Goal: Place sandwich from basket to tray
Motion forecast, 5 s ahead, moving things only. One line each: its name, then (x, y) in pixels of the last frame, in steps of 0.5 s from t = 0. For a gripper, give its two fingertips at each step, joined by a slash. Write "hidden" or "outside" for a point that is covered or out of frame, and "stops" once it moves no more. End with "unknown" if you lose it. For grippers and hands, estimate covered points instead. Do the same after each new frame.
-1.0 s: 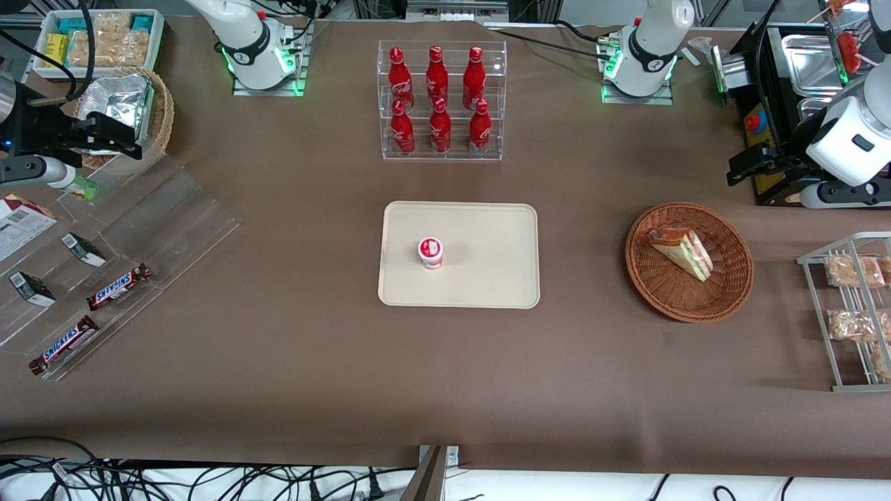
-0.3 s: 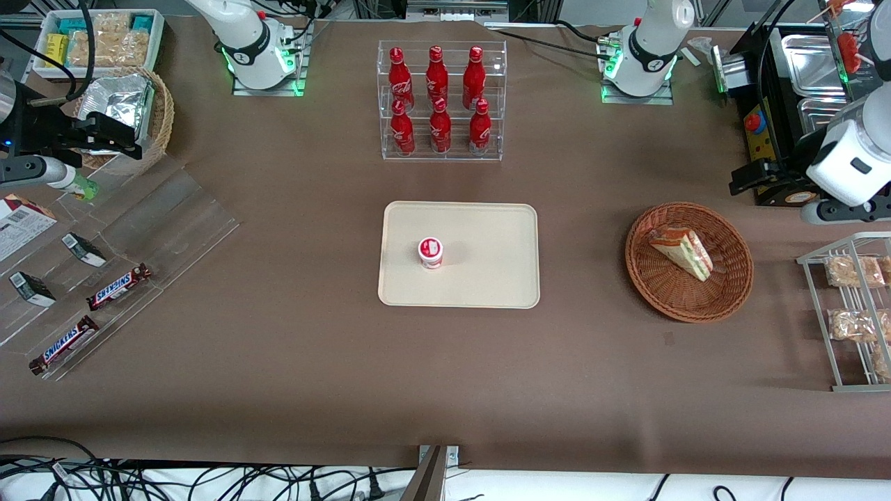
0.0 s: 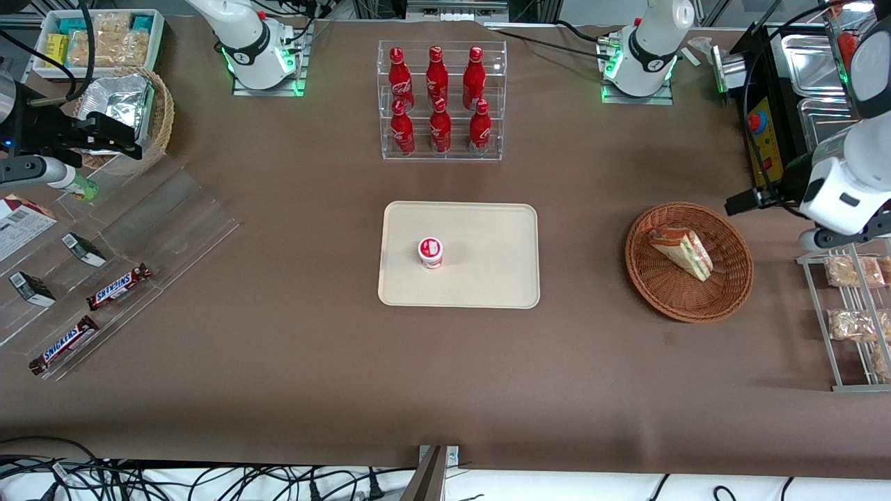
wrapped triangular sandwich: (682, 252) (682, 252) (682, 252) (682, 252) (683, 252) (684, 252) (702, 250) (723, 247) (702, 241) (629, 230) (555, 236)
gripper: (729, 211)/(777, 198) (717, 244)/(752, 217) (694, 255)/(721, 227) (682, 258)/(706, 232) (675, 260)/(696, 236) (679, 254)/(687, 245) (702, 248)/(707, 243) (726, 244)/(733, 239) (703, 235)/(711, 231) (625, 214)/(635, 213) (551, 214)/(559, 215)

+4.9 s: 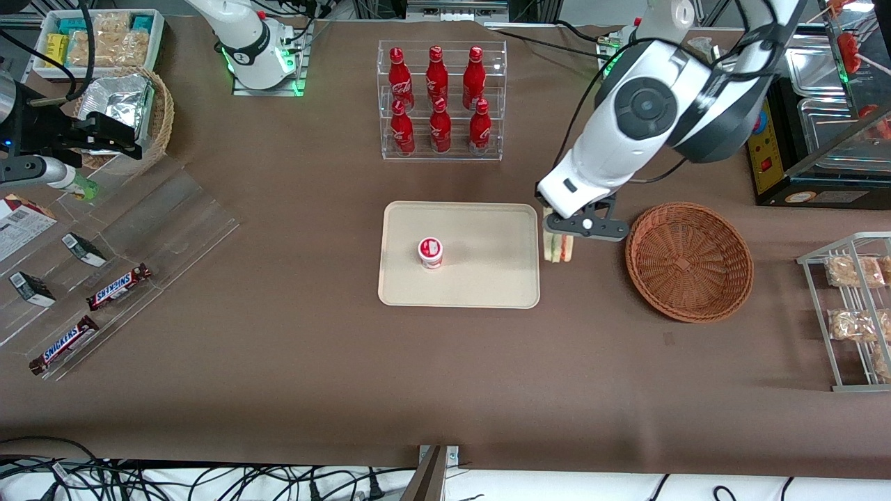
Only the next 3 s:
wrapped triangular sandwich: (558, 235) (529, 243) (510, 249) stops
gripper: (557, 211)/(565, 212) (521, 229)/(529, 230) (506, 238)/(512, 238) (498, 239)/(513, 240) (489, 244)/(524, 243) (551, 258)/(596, 245) (614, 226)/(662, 206)

